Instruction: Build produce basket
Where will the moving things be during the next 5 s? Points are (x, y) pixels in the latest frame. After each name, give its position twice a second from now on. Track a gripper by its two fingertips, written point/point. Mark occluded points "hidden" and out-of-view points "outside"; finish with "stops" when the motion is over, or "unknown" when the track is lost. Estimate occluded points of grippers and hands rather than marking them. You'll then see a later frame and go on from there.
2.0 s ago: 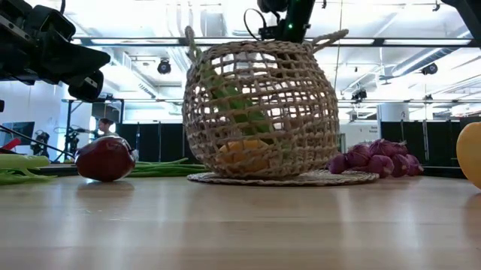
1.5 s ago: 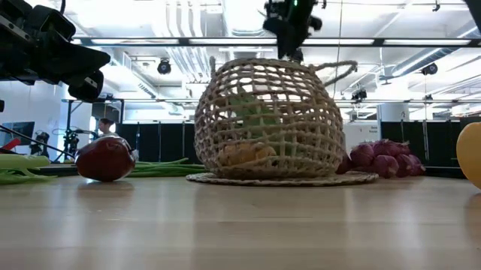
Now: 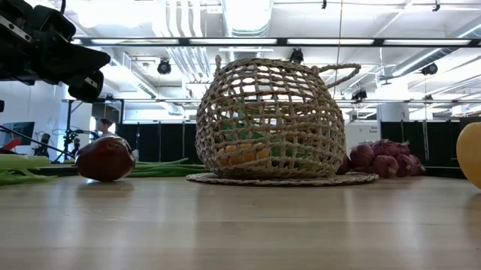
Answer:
red grapes with leaves: hidden hidden hidden hidden hidden (462, 165) (463, 165) (463, 165) (427, 113) (318, 6) (259, 35)
robot's right gripper: outside outside outside outside outside outside (458, 121)/(412, 115) (453, 204)/(416, 180) (381, 94)/(381, 94) outside (255, 29)/(256, 29)

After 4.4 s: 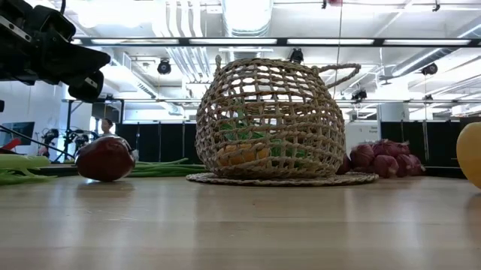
red grapes with leaves: (334, 1) (258, 27) (264, 65) (270, 102) (274, 132) stops
dark red apple: (105, 158) (105, 158) (105, 158) (105, 158) (105, 158) (105, 158) (105, 158) (105, 158) (105, 158) (116, 158) (142, 158)
robot's left gripper: (107, 68)/(107, 68) (107, 68)/(107, 68) (107, 68)/(107, 68) (107, 68)/(107, 68) (107, 68)/(107, 68) (107, 68)/(107, 68) (109, 50)/(109, 50) (133, 45)/(133, 45) (123, 90)/(118, 87) (101, 129)/(79, 135) (136, 146)/(118, 157)
robot's right gripper: outside (253, 10)/(253, 10) (270, 79)/(270, 78) (278, 103)/(280, 101) (270, 74)/(274, 72) (274, 26)/(276, 26) (321, 97)/(321, 97) (298, 141)/(299, 139) (286, 148)/(287, 146) (274, 128)/(275, 127) (277, 128)/(278, 128)

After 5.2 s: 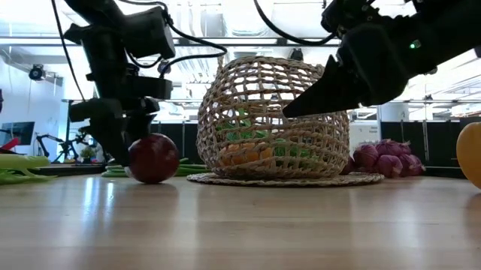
dark red apple: (153, 158) (166, 158) (179, 158) (204, 158) (244, 158) (253, 147) (255, 130) (247, 53) (248, 31) (271, 81) (277, 116)
robot's left gripper: (145, 151)/(126, 161) (166, 153)/(142, 165) (182, 149)/(158, 155) (200, 150)/(178, 158) (237, 158)/(228, 169) (248, 156)/(242, 166) (251, 149)/(245, 157) (252, 65)/(250, 55) outside (262, 84)/(269, 83) (265, 116)/(268, 113)
robot's right gripper: (281, 128)/(282, 127) (281, 127)/(282, 127) (280, 129)/(281, 129) (283, 151)/(283, 150) (289, 156)/(290, 156) (272, 154)/(274, 153) (266, 131)/(268, 131) (313, 25)/(312, 27) outside outside outside

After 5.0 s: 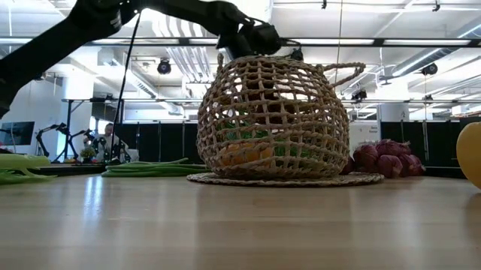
dark red apple: (277, 116) (274, 128) (287, 134) (301, 140) (314, 146) stops
white radish with green stalks: (11, 168) (11, 168) (11, 168) (11, 168) (11, 168) (11, 168) (11, 168) (11, 168) (15, 166) (21, 162) (59, 53)
robot's left gripper: (265, 116)/(268, 113) (262, 132)/(265, 129) (261, 103)/(264, 101) outside outside outside outside outside outside outside (67, 75)/(67, 70)
robot's right gripper: outside outside outside (403, 20)/(403, 21) (398, 24)/(399, 24) (399, 43)/(399, 43) (399, 43)/(399, 43) (399, 43)/(399, 43) (399, 43)/(399, 43) (399, 60)/(399, 59) (401, 53)/(401, 52)

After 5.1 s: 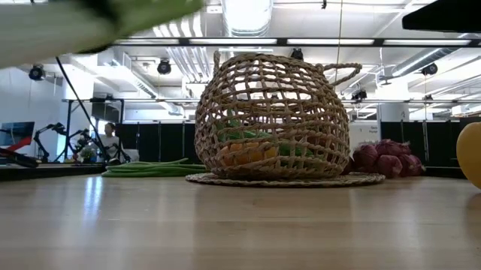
small orange pumpkin: (249, 157) (249, 157) (249, 157) (249, 157) (248, 157) (246, 157) (242, 157) (239, 156) stops
dark red apple: (314, 146) (314, 146) (314, 146) (314, 146) (315, 146) (317, 146) (320, 146) (322, 146) stops
white radish with green stalks: (68, 26) (257, 8) (273, 44) (274, 71) (275, 81) (280, 86) (288, 93) (296, 99) (301, 103) stops
robot's left gripper: (126, 37)/(126, 31) outside (281, 35)/(282, 33) (285, 62)/(286, 59) (288, 70)/(289, 68) (288, 72)/(289, 62) (289, 64)/(290, 55) outside (197, 7)/(199, 4) (137, 88)/(143, 88) (138, 140)/(145, 143)

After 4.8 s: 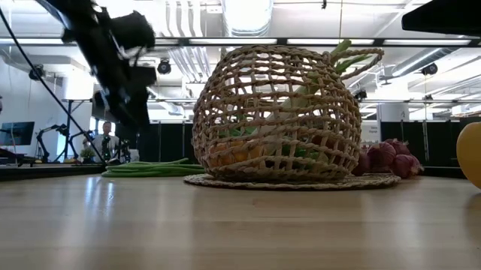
bundle of long green beans: (162, 169) (160, 165) (158, 162) (153, 137) (164, 97) (176, 69) (179, 70) (270, 92) (318, 141) (342, 185) (342, 185)
robot's left gripper: (136, 126)/(146, 126) (137, 160)/(142, 166) (139, 170)/(140, 172) (136, 105)/(136, 105) (156, 43)/(156, 43) (167, 5)/(167, 5) outside (215, 49)/(215, 49) (301, 137)/(301, 137) (287, 125)/(282, 126) (147, 62)/(131, 52)
robot's right gripper: (400, 52)/(400, 52) (396, 52)/(396, 53) (396, 52)/(396, 53) (396, 52)/(396, 53) (396, 52)/(396, 53) (369, 35)/(370, 34) outside outside outside (408, 120)/(402, 124) (312, 178)/(310, 170)

